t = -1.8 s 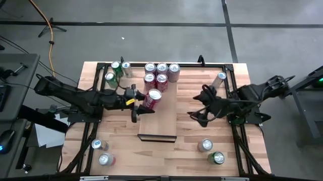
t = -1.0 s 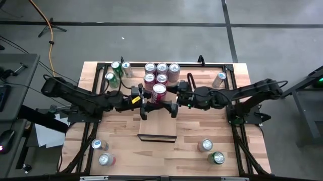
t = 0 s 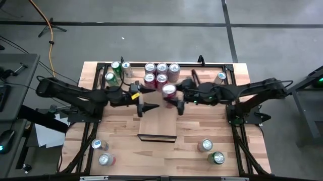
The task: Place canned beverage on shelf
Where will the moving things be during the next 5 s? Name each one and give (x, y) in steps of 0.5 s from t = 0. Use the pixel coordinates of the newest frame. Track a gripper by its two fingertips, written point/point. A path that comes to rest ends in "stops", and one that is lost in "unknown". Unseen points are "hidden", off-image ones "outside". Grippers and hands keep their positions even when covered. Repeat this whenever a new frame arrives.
pink soda can: (169, 96) (171, 91) (173, 87) (174, 83) stops
robot's left gripper: (156, 91)/(158, 103) (136, 77)/(139, 89) (137, 77)/(140, 88) (137, 76)/(140, 87) (136, 76)/(140, 87) (136, 76)/(140, 87) (136, 76)/(140, 87) (135, 74)/(140, 85) (135, 76)/(140, 87) (135, 85)/(139, 96) (139, 91)/(141, 96)
robot's right gripper: (164, 96)/(168, 87) (180, 101)/(186, 94) (171, 84)/(178, 77) (169, 82)/(177, 76) (166, 83)/(176, 76) (170, 81)/(179, 74) (182, 85)/(188, 80) (181, 80)/(181, 79) (179, 84)/(179, 84) (178, 94)/(178, 94) (174, 97)/(174, 97)

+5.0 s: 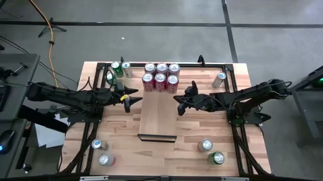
robot's left gripper: (139, 91)/(141, 96) (143, 89)/(143, 89) (147, 89)/(147, 89) (140, 95)/(140, 95) (135, 101)/(135, 101) (135, 99)/(135, 99) (135, 96)/(135, 96) stops
robot's right gripper: (174, 97)/(174, 97) (171, 93)/(171, 93) (171, 90)/(171, 90) (167, 103)/(167, 103) (166, 106)/(166, 106) stops

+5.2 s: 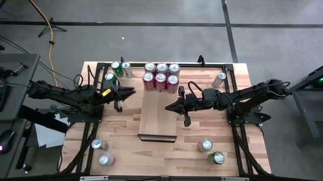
green soda can: (112, 81) (112, 81) (112, 81) (112, 81) (114, 80) (113, 81) (112, 81) (112, 81) (113, 81) (113, 81) (116, 87)
robot's left gripper: (135, 88)/(135, 89) (116, 60)/(124, 66) (100, 70)/(110, 71) (101, 77)/(111, 76) (105, 76)/(115, 75) (103, 74)/(114, 74) (104, 77)/(114, 77) (105, 79)/(115, 79) (108, 79)/(114, 79) (108, 78)/(114, 78) (113, 84)/(118, 86)

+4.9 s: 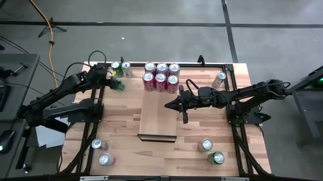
green soda can: (116, 84) (120, 99) (134, 102) (145, 106) (150, 109) stops
robot's left gripper: (110, 81)/(116, 82) (118, 91)/(118, 96) (132, 95)/(132, 102) (145, 98)/(145, 106) (151, 102)/(151, 111) (154, 103)/(153, 113) (154, 103)/(153, 113) (154, 102)/(153, 114) (156, 93)/(155, 109) (139, 77)/(141, 94) (120, 66)/(122, 83)
robot's right gripper: (165, 106)/(165, 106) (165, 106)/(165, 106) (165, 108)/(165, 108) (169, 107)/(169, 107) (172, 105)/(172, 105) (172, 104)/(172, 104) (172, 104)/(172, 104) (172, 104)/(172, 104) (172, 104)/(172, 104) (171, 89)/(171, 88) (150, 97)/(154, 81)

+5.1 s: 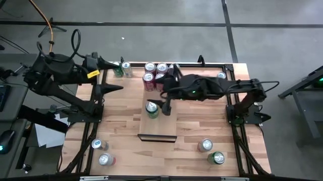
green soda can: (152, 110) (152, 110) (152, 110) (152, 110) (152, 110) (152, 110) (152, 110) (149, 109) (147, 107) (151, 106) (158, 106)
robot's left gripper: (120, 67)/(122, 83) (119, 70)/(123, 85) (125, 81)/(128, 93) (122, 78)/(125, 92) (121, 77)/(124, 90) (121, 77)/(124, 89) (120, 75)/(124, 87) (122, 81)/(123, 93) (115, 84)/(113, 96) (110, 79)/(108, 89) (112, 73)/(113, 83)
robot's right gripper: (148, 99)/(152, 82) (150, 105)/(155, 91) (152, 115)/(157, 101) (150, 114)/(160, 102) (148, 114)/(159, 105) (146, 112)/(158, 105) (150, 111)/(158, 105) (149, 110)/(154, 101) (145, 109)/(148, 99) (153, 110)/(154, 100) (164, 104)/(165, 95)

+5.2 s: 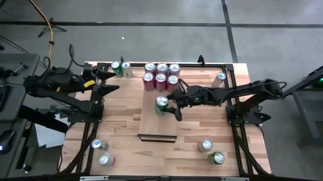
robot's left gripper: (118, 75)/(120, 85) (130, 81)/(134, 92) (131, 82)/(135, 93) (131, 82)/(135, 93) (131, 82)/(134, 93) (130, 81)/(132, 92) stops
robot's right gripper: (161, 108)/(162, 99) (161, 112)/(160, 103) (161, 113)/(160, 101) (160, 113)/(160, 101) (160, 113)/(160, 100) (168, 110)/(167, 96) (173, 109)/(172, 98) (177, 121)/(181, 107) (159, 122)/(168, 111) (154, 116)/(167, 108) (154, 110)/(166, 104)

